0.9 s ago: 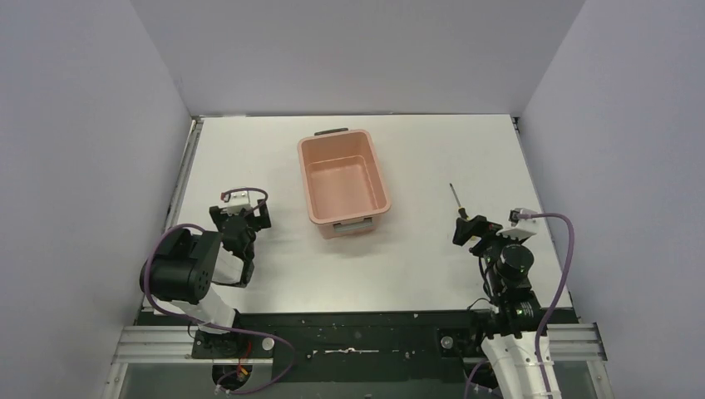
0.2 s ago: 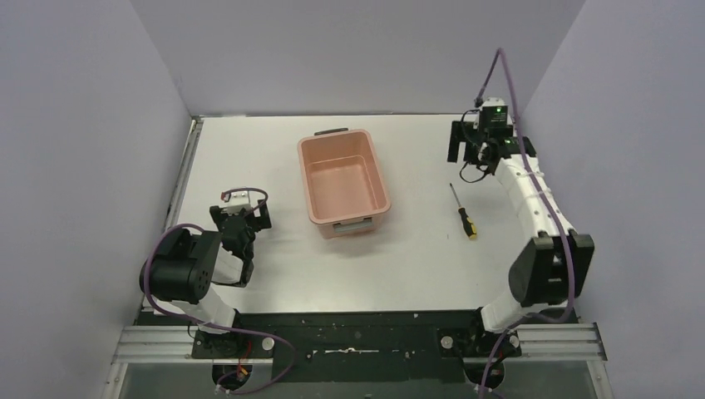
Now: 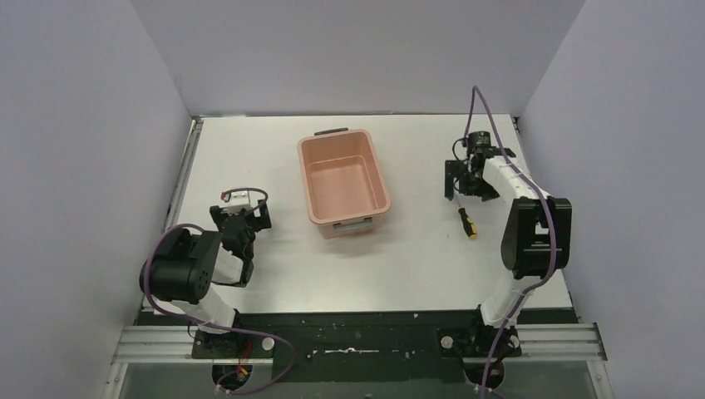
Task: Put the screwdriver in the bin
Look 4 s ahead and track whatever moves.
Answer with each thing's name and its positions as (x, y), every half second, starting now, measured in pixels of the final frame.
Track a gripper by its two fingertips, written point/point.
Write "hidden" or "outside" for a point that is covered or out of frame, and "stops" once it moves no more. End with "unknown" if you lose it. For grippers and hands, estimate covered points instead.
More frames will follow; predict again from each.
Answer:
black and yellow screwdriver: (464, 213) (464, 213) (456, 140) (339, 168) hidden (343, 196) stops
right gripper: (448, 197)/(486, 199) (464, 217)/(475, 215) (453, 147)/(463, 147) (334, 182)/(346, 179) (333, 200)/(347, 197) (320, 190)/(350, 186) (377, 162)/(414, 163) (433, 223)/(469, 226) (437, 227)/(474, 231)

